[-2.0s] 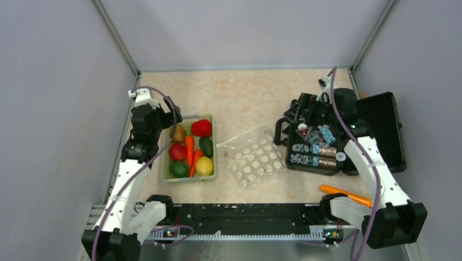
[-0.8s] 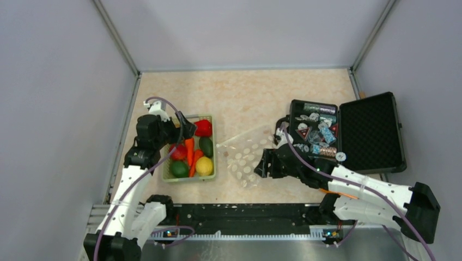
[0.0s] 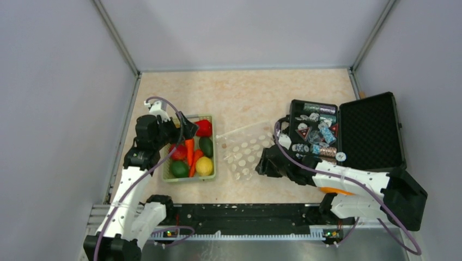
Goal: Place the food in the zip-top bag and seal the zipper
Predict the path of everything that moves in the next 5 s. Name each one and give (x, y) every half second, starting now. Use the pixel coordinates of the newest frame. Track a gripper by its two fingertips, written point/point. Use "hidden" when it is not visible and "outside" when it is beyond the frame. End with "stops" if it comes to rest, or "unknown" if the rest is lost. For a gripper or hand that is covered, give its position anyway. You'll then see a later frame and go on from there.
clear polka-dot zip-top bag: (249, 151) (249, 151) (249, 151) (249, 150) (251, 148) (256, 154) (256, 156) (254, 156) (255, 154) (259, 153) (273, 145)
robot's left gripper: (181, 130)/(198, 126) (178, 131)/(196, 126) (178, 131)/(196, 126) (183, 132)/(199, 130) (189, 133)/(204, 133) (205, 137)/(218, 140) (202, 136)/(217, 138) (204, 136)/(218, 138) (202, 135)/(217, 137) (203, 136)/(218, 137) (210, 137)/(223, 139)
robot's right gripper: (256, 168)/(265, 169) (250, 164)/(262, 167) (256, 168)/(262, 171) (258, 166)/(258, 166) (262, 158)/(262, 158) (270, 161)/(288, 158) (274, 162)/(286, 165) (273, 166)/(277, 167) (269, 170)/(281, 173) (271, 170)/(272, 170) (276, 154)/(276, 154)

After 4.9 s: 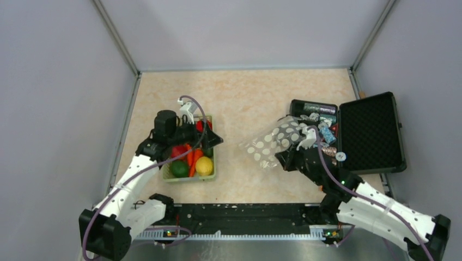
clear polka-dot zip-top bag: (274, 143) (264, 161) (263, 164) (265, 155) (265, 152) (263, 151) (261, 152) (258, 153) (254, 150) (259, 152) (258, 156)
robot's left gripper: (209, 137)/(223, 140) (215, 134)/(227, 136) (214, 136)/(220, 138) (225, 148)/(227, 150) (229, 144)/(228, 146) (234, 145)/(229, 144) (238, 149)/(234, 149) (238, 146)/(236, 147) (218, 135)/(230, 138) (210, 140)/(225, 142) (211, 141)/(226, 143)
robot's right gripper: (276, 154)/(276, 154) (270, 166)/(270, 166) (269, 175)/(269, 175) (271, 160)/(271, 160) (272, 157)/(272, 157) (266, 159)/(266, 159) (265, 159)/(265, 159) (267, 160)/(267, 160) (252, 154)/(252, 154) (270, 154)/(271, 154) (282, 150)/(300, 152)

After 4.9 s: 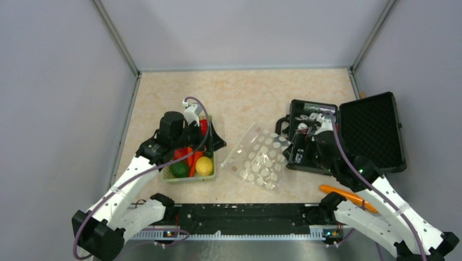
clear polka-dot zip-top bag: (258, 156) (258, 156) (258, 156) (258, 160) (260, 164) (266, 163) (271, 163) (269, 162) stops
robot's left gripper: (211, 141)/(226, 143) (207, 141)/(223, 144) (205, 145)/(220, 149) (205, 149)/(221, 154) (205, 151)/(220, 156) (212, 146)/(225, 152) (222, 152)/(231, 158) (225, 154)/(235, 160) (231, 155)/(240, 163) (218, 151)/(230, 159) (226, 156)/(235, 164)
robot's right gripper: (283, 152)/(303, 154) (249, 132)/(267, 128) (245, 128)/(259, 123) (249, 135)/(260, 129) (254, 138)/(254, 138) stops

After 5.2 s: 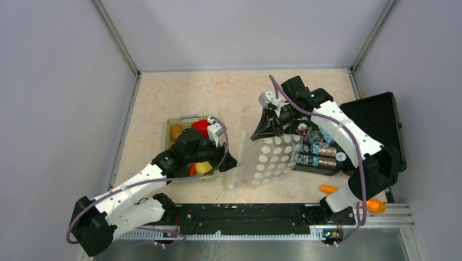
clear polka-dot zip-top bag: (266, 159) (264, 157) (250, 148) (239, 140) (238, 140) (237, 141) (238, 140) (238, 140) (239, 138) (240, 136) (244, 132)
robot's left gripper: (232, 157)/(240, 163) (239, 158)/(239, 158) (231, 148)/(231, 148) (224, 142)/(224, 142) (228, 144)/(228, 144) (228, 141)/(228, 141) (228, 142)/(228, 142) (230, 142)/(230, 142) (229, 142)/(229, 142) (220, 141)/(220, 141) (224, 140)/(224, 140)
robot's right gripper: (251, 139)/(251, 138) (249, 137)/(248, 135) (248, 117)/(257, 103) (239, 123)/(254, 116) (231, 142)/(240, 136) (227, 151)/(235, 145) (233, 147)/(238, 144) (231, 145)/(235, 142) (235, 138)/(235, 137) (242, 130)/(243, 130) (242, 129)/(242, 129)

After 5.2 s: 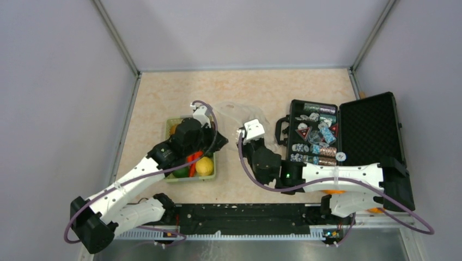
clear polka-dot zip-top bag: (245, 130) (241, 134) (237, 135) (248, 130) (248, 134) (245, 139) stops
robot's left gripper: (227, 140)/(227, 140) (230, 140)/(230, 140) (217, 143)/(217, 143) (229, 139)/(229, 139) (223, 147)/(223, 147) (218, 145)/(226, 144) (202, 147)/(220, 145) (193, 161)/(213, 159) (192, 167)/(210, 164) (197, 167)/(211, 166) (201, 166)/(213, 165)
robot's right gripper: (242, 129)/(242, 129) (241, 134)/(241, 134) (248, 134)/(248, 134) (249, 127)/(249, 127) (246, 135)/(246, 135) (238, 139)/(238, 139) stops

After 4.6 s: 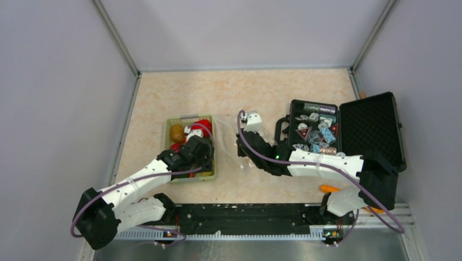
yellow lemon: (205, 167) (207, 165) (208, 163) (205, 159) (202, 156) (203, 154) (206, 154) (202, 150) (202, 145) (212, 140) (222, 140)
robot's left gripper: (197, 167)/(212, 166) (202, 166)/(213, 165) (202, 163)/(213, 163) (199, 161)/(210, 160) (195, 158)/(207, 156) (192, 157)/(204, 155) (197, 157)/(209, 156) (195, 156)/(206, 154) (195, 152)/(206, 150) (204, 145)/(214, 144) (219, 145)/(227, 144)

